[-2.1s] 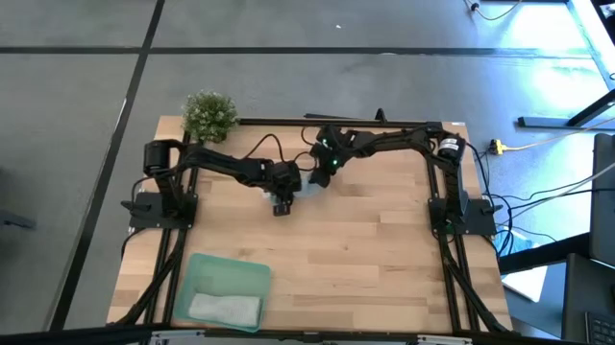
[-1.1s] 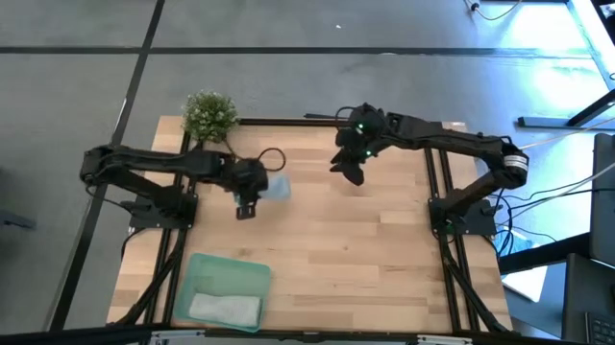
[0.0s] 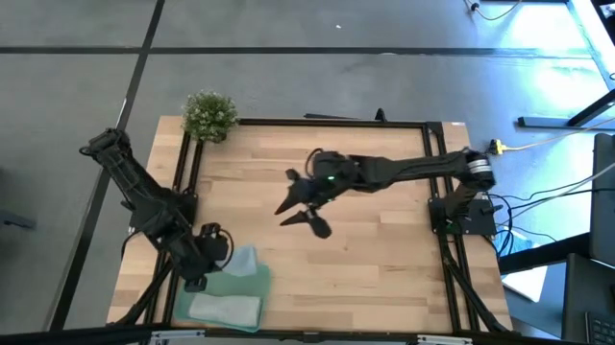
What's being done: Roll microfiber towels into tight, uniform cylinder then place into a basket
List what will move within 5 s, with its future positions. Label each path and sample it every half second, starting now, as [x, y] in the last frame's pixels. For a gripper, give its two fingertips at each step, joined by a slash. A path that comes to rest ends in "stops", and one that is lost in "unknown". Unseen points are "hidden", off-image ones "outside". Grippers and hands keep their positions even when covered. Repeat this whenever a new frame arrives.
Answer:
light blue microfiber towel: [229, 262] [226, 281] [232, 285] [233, 285] [233, 286] stops
robot's left gripper: [223, 266]/[222, 269] [219, 283]/[218, 286] [228, 286]/[227, 289] [228, 287]/[227, 290] [229, 290]/[228, 293] [230, 292]/[227, 299] [230, 289]/[224, 304] [223, 286]/[215, 301] [219, 277]/[213, 294] [216, 268]/[211, 285] [221, 262]/[218, 275]
robot's right gripper: [281, 225]/[277, 214] [265, 239]/[261, 229] [264, 247]/[260, 237] [264, 247]/[260, 237] [264, 247]/[260, 237] [264, 247]/[260, 237] [264, 247]/[260, 237] [264, 247]/[260, 237] [264, 247]/[260, 237] [264, 247]/[259, 237] [253, 247]/[250, 237]

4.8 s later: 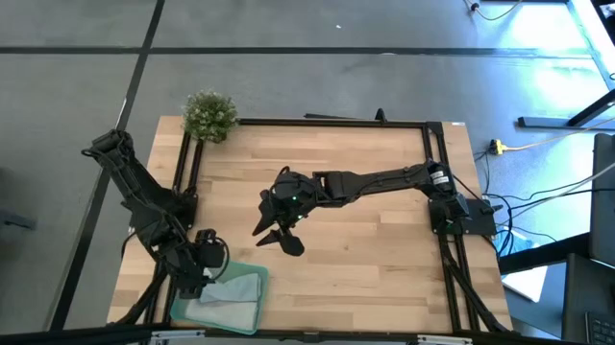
robot's left gripper: [218, 267]/[214, 283] [226, 250]/[225, 257] [235, 197]/[235, 200] [213, 153]/[213, 153] [214, 155]/[214, 155] [223, 154]/[223, 154] [231, 158]/[231, 158] [239, 174]/[239, 174] [243, 181]/[243, 181] [244, 190]/[244, 190] [244, 189]/[244, 191]
robot's right gripper: [258, 247]/[254, 237] [252, 240]/[250, 233] [286, 177]/[286, 176] [342, 147]/[342, 147] [352, 159]/[352, 159] [370, 147]/[370, 147] [375, 162]/[375, 161] [383, 174]/[383, 173] [378, 182]/[378, 181] stops

